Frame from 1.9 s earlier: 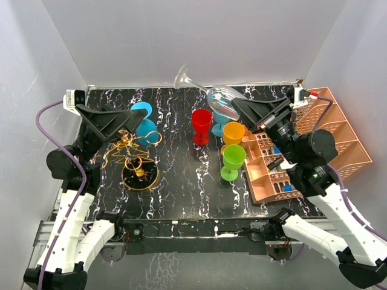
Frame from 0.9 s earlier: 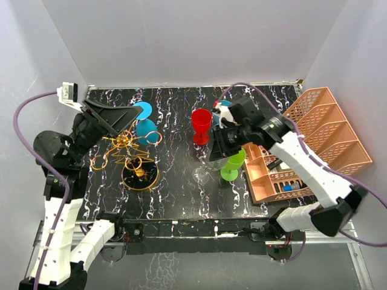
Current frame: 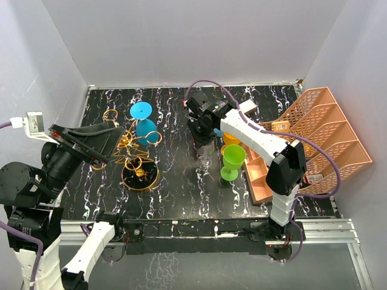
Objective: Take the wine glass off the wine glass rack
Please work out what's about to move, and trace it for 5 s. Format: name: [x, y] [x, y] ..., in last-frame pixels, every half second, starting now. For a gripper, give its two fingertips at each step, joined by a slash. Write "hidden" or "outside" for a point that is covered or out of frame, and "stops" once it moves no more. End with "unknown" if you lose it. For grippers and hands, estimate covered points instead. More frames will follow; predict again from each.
blue plastic wine glass: [145, 124] [145, 124] [145, 124] [145, 124] [145, 124] [145, 124] [145, 124] [145, 124] [145, 124] [149, 121] [152, 118]
robot's left gripper: [107, 123]/[122, 126] [107, 125]/[122, 127] [110, 126]/[124, 127] [113, 124]/[127, 124] [121, 111]/[139, 102] [117, 114]/[137, 105] [119, 127]/[136, 118] [118, 131]/[135, 123] [116, 134]/[134, 126] stops
robot's right gripper: [198, 148]/[200, 147] [196, 145]/[202, 142] [189, 139]/[209, 130] [207, 146]/[226, 136] [202, 145]/[220, 137] [184, 136]/[201, 134] [159, 114]/[173, 117] [149, 107]/[159, 109] [140, 111]/[147, 112] [143, 108]/[147, 108] [140, 108]/[142, 109]

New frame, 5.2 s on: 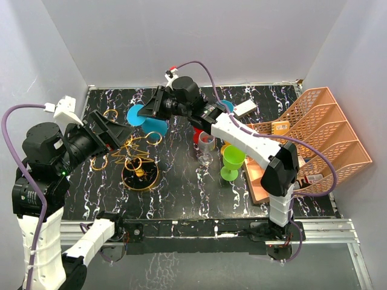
blue plastic wine glass: [149, 122] [152, 126] [164, 126] [182, 110] [187, 108] [194, 112] [198, 115] [195, 121] [191, 127] [190, 133] [196, 137]
robot's left gripper: [115, 136]/[133, 128] [114, 136]/[132, 129] [116, 137]/[134, 129] [137, 128]/[147, 121] [157, 108]/[157, 99] [184, 118]/[187, 112] [198, 121]/[199, 121] [196, 123]/[196, 123] [179, 136]/[179, 136] [169, 147]/[168, 147] [169, 148]/[168, 149]
robot's right gripper: [139, 112]/[141, 113] [140, 121]/[141, 122] [162, 108]/[163, 109] [183, 92]/[183, 93] [191, 105]/[191, 105] [196, 107]/[197, 107] [200, 111]/[200, 111] [214, 123]/[218, 118] [219, 135]/[225, 132] [222, 140]/[209, 130] [228, 142]/[218, 139]

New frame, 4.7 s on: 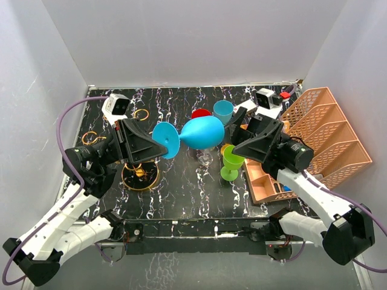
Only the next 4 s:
blue plastic wine glass: [191, 135] [203, 137] [229, 132] [235, 145] [213, 174] [211, 179] [210, 174] [210, 168] [210, 167]
robot's left gripper: [169, 148]/[168, 148] [170, 148]/[170, 149] [176, 137]/[170, 136] [164, 129]/[169, 128] [148, 132]/[157, 133] [130, 139]/[139, 142] [120, 142]/[131, 145] [116, 142]/[127, 145] [119, 140]/[131, 142]
robot's right gripper: [233, 148]/[212, 135] [226, 143]/[224, 143] [244, 140]/[243, 139] [241, 153]/[242, 153] [221, 177]/[222, 176] [206, 180]/[207, 180] [203, 175]/[204, 174] [195, 172]/[209, 163] [191, 147]/[212, 134]

